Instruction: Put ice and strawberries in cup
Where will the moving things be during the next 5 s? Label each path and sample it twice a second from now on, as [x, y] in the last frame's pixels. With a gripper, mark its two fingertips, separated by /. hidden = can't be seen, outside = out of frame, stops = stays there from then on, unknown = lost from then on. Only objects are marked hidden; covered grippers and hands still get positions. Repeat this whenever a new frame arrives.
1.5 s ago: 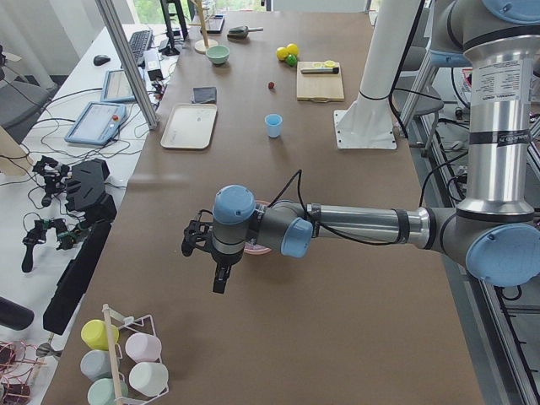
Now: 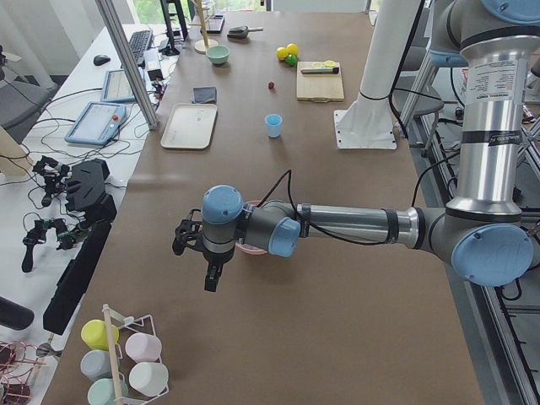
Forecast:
robot's left gripper: [213, 287]/[221, 258] [213, 289]/[221, 260] [212, 287]/[221, 258] [213, 290]/[221, 261] [212, 285]/[221, 257] [221, 251]/[227, 225] [243, 227]/[247, 205] [259, 224]/[261, 204] [270, 230]/[271, 210] [270, 229]/[271, 218] [271, 230]/[272, 218]

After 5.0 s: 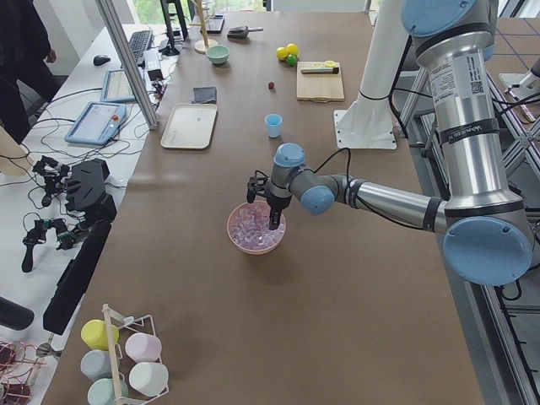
clear ice cube: [277, 230] [277, 230] [277, 230] [277, 230] [277, 230] [273, 226] [267, 221] [261, 216] [261, 184] [263, 139] [266, 125]
robot's left gripper: [271, 230]/[272, 218] [272, 231]/[274, 219] [274, 231]/[275, 220] [275, 233]/[276, 222] [277, 233]/[278, 223] [277, 230]/[278, 225] [274, 230]/[274, 224] [261, 219]/[261, 213] [237, 171]/[237, 166] [256, 135]/[256, 130] [270, 118]/[270, 113]

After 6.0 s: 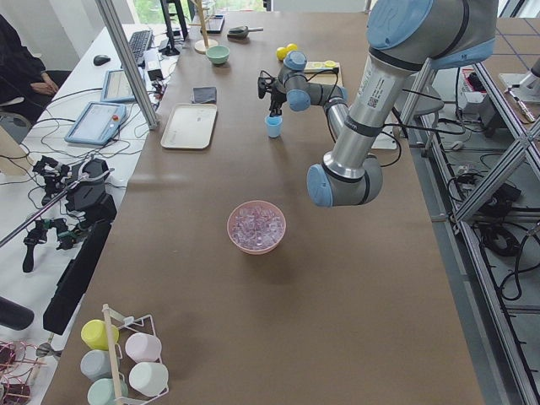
robot's left gripper: [271, 117]/[271, 112] [272, 121]/[271, 105] [260, 123]/[261, 107] [251, 151]/[255, 136] [251, 192]/[256, 173] [251, 213]/[258, 193] [258, 223]/[261, 202] [262, 226]/[261, 205] [265, 230]/[264, 209] [268, 231]/[267, 210] [269, 232]/[269, 212]
robot's right gripper: [265, 9]/[267, 3] [265, 9]/[267, 2] [265, 8]/[266, 1] [264, 7]/[265, 1] [262, 7]/[264, 1] [261, 7]/[262, 1] [260, 7]/[261, 0] stops

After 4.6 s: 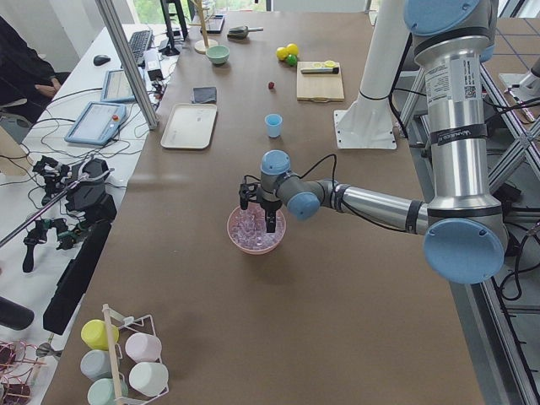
clear ice cube: [272, 228] [272, 228] [272, 228] [272, 228] [272, 228] [272, 228] [271, 228] [270, 227] [268, 226] [259, 221] [245, 196]
robot's left gripper: [269, 232]/[268, 211] [270, 232]/[269, 212] [270, 232]/[270, 212] [271, 231]/[270, 216] [271, 231]/[271, 217] [272, 231]/[271, 217] [272, 229]/[272, 220] [271, 226]/[271, 219] [268, 229]/[268, 222] [260, 223]/[260, 216] [239, 190]/[240, 184]

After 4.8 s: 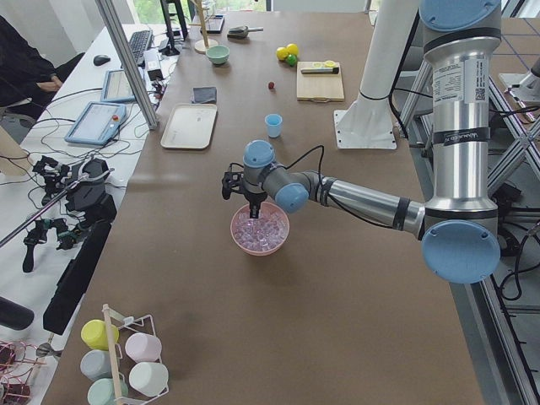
clear ice cube: [254, 218] [235, 173] [245, 151] [258, 130] [267, 118] [270, 117] hidden hidden hidden hidden hidden
robot's left gripper: [250, 211]/[250, 205] [234, 165]/[235, 158] [256, 127]/[255, 122] [262, 118]/[262, 112] [265, 117]/[265, 112] [269, 119]/[269, 114] [271, 123]/[271, 108] [258, 125]/[259, 109] [234, 165]/[240, 150] [236, 200]/[243, 182] [241, 233]/[250, 214]
robot's right gripper: [257, 3]/outside [257, 3]/outside [258, 4]/outside [258, 4]/outside [259, 4]/outside [259, 5]/outside [259, 4]/outside [259, 5]/outside [258, 6]/outside [254, 12]/[255, 6] [254, 16]/[255, 9]

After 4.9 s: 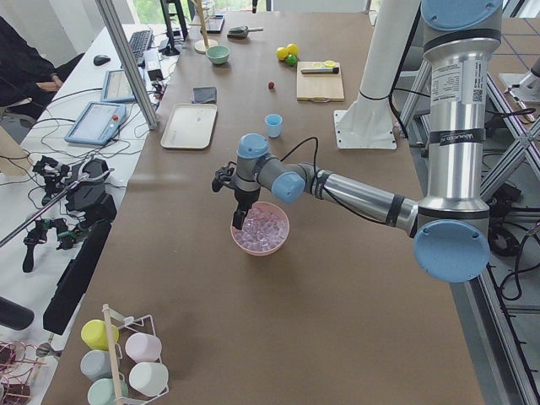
robot's left gripper: [238, 228]/[248, 209] [246, 236]/[254, 217] [251, 235]/[259, 219] [257, 236]/[266, 221] [261, 243]/[271, 228] [263, 243]/[272, 228] [263, 243]/[272, 230] [265, 243]/[273, 230] [266, 243]/[273, 233] [268, 242]/[271, 237] [269, 238]/[269, 238]

